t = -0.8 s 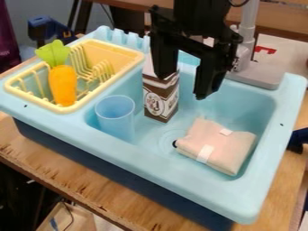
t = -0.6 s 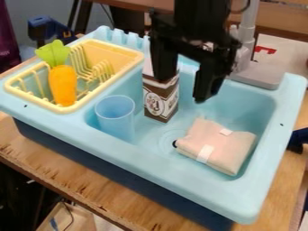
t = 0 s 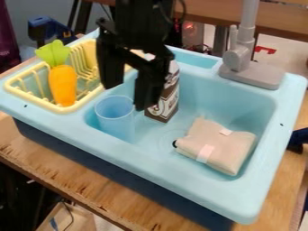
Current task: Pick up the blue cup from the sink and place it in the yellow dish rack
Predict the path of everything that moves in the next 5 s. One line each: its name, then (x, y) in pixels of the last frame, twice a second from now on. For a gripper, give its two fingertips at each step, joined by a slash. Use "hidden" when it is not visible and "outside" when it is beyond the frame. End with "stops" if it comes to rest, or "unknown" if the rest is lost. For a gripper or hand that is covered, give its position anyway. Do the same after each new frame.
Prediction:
blue plastic cup: (116, 121) (116, 121) (116, 121) (116, 121) (134, 110) (143, 72) (135, 36) (115, 14) (94, 12) (77, 29) (61, 46)
black robot gripper: (113, 86)/(143, 108) (106, 96)/(134, 119) (109, 110)/(136, 133) (114, 122)/(139, 144) (137, 115)/(150, 128) (148, 76)/(156, 84) (141, 36)/(149, 44) (120, 11)/(128, 19) (96, 8)/(104, 16) (81, 26)/(89, 33) (66, 43)/(73, 51)

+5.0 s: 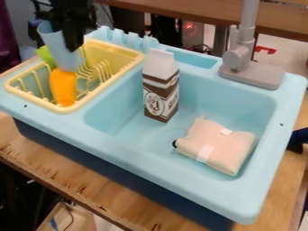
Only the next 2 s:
blue plastic cup: (61, 46) (70, 47) (79, 49) (81, 52) (81, 53)
black robot gripper: (66, 43)/(73, 51) (76, 44)/(83, 51) (85, 45)/(92, 52) (84, 41)/(102, 46) (83, 39)/(109, 42)

